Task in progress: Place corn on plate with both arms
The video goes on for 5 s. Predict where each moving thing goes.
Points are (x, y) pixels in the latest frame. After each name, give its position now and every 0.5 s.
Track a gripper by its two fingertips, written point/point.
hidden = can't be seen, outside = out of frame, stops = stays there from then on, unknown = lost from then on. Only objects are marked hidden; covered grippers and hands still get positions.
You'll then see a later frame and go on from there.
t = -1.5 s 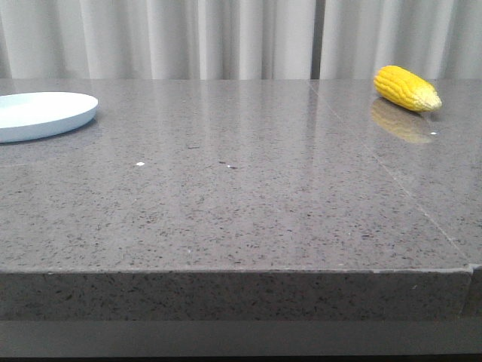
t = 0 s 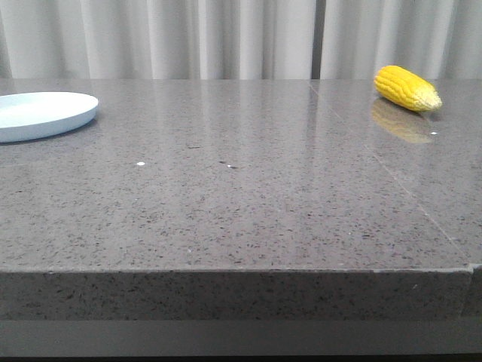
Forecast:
light blue plate: (18, 117) (18, 117) (18, 117) (18, 117) (18, 117) (18, 117) (19, 117) (39, 96) (90, 43) (214, 77) (237, 132)
left gripper: outside outside outside outside outside outside outside outside (23, 32)/(32, 29) (143, 65)/(153, 63) (169, 121)/(178, 119)

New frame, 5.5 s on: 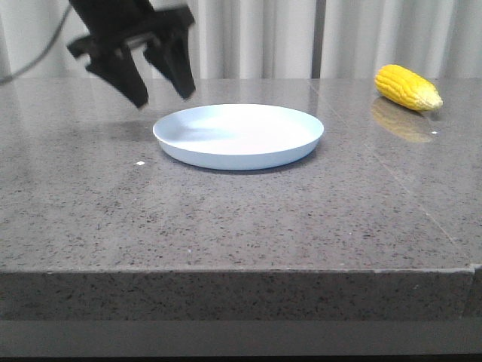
yellow corn cob: (407, 88) (407, 88) (407, 88) (408, 88) (409, 88) (409, 87) (401, 43) (351, 21) (256, 42) (242, 117) (245, 118)
left gripper: (141, 106)/(187, 98) (136, 35)/(188, 35) outside outside outside outside outside outside outside outside outside
right gripper: outside outside outside outside outside (380, 91)/(428, 82) (378, 56)/(420, 44) (330, 40)/(369, 25) (231, 60)/(274, 42) (213, 89)/(265, 76) (240, 2)/(295, 0)

